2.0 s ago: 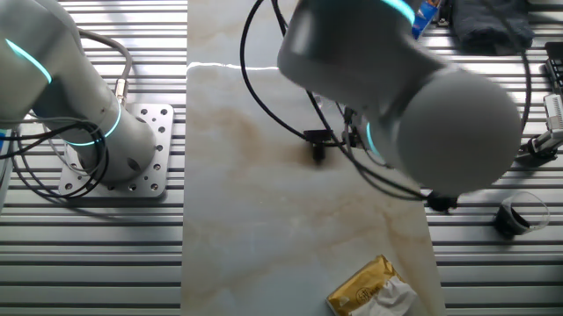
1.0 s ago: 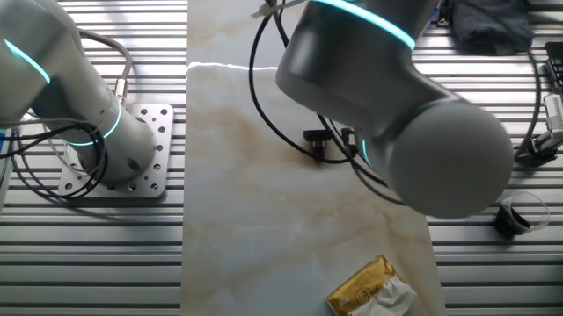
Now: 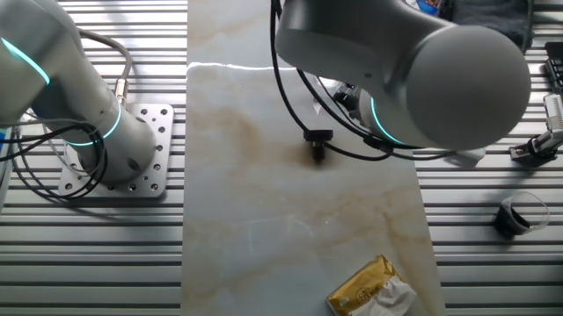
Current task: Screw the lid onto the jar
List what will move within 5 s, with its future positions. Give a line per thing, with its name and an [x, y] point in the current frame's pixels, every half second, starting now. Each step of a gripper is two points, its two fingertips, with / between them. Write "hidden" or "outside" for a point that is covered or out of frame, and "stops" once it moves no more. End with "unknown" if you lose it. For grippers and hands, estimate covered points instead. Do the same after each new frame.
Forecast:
gripper: [357, 112]/[357, 112] [357, 112]/[357, 112] [357, 112]/[357, 112] [357, 111]/[357, 111] [355, 114]/[355, 114] [349, 121]/[349, 121] [344, 125]/[344, 125] [340, 128]/[340, 128] [337, 132]/[337, 132] stops

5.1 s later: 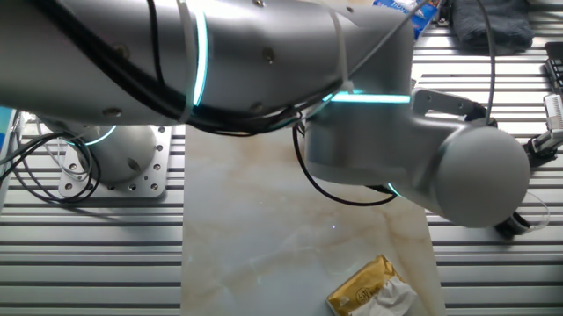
gripper: [335, 134]/[335, 134] [336, 134]/[336, 134] [335, 134]/[335, 134] [336, 135]/[336, 135] [333, 137]/[333, 137] [322, 137]/[322, 137] [318, 141]/[323, 142] [316, 144]/[325, 146] stops

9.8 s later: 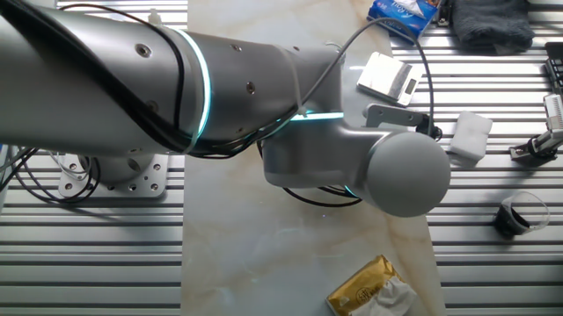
black jar lid: hidden hidden hidden hidden [325, 111] [325, 103] [326, 93] [328, 83] [328, 77] [328, 75] [327, 73]
gripper: [312, 148]/[329, 150] [315, 147]/[325, 149] [316, 145]/[325, 148] [319, 137]/[328, 140] [320, 120]/[329, 124] [321, 101]/[330, 106] [323, 89]/[333, 94] [323, 82]/[332, 88] [322, 79]/[331, 85] stops

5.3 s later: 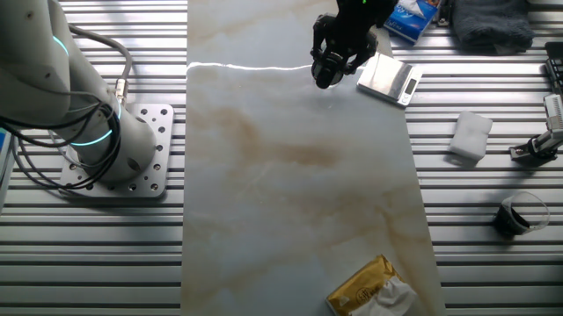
black jar lid: [327, 73] [328, 72] [327, 72] [327, 71] [326, 70] [325, 66] [327, 60] [328, 58] [329, 57] stops
gripper: [320, 77]/[330, 82] [321, 77]/[331, 81] [320, 78]/[330, 82] [320, 78]/[331, 82] [320, 78]/[331, 81] [320, 77]/[331, 80] [321, 64]/[331, 67] [323, 63]/[334, 66] [327, 59]/[338, 62] stops

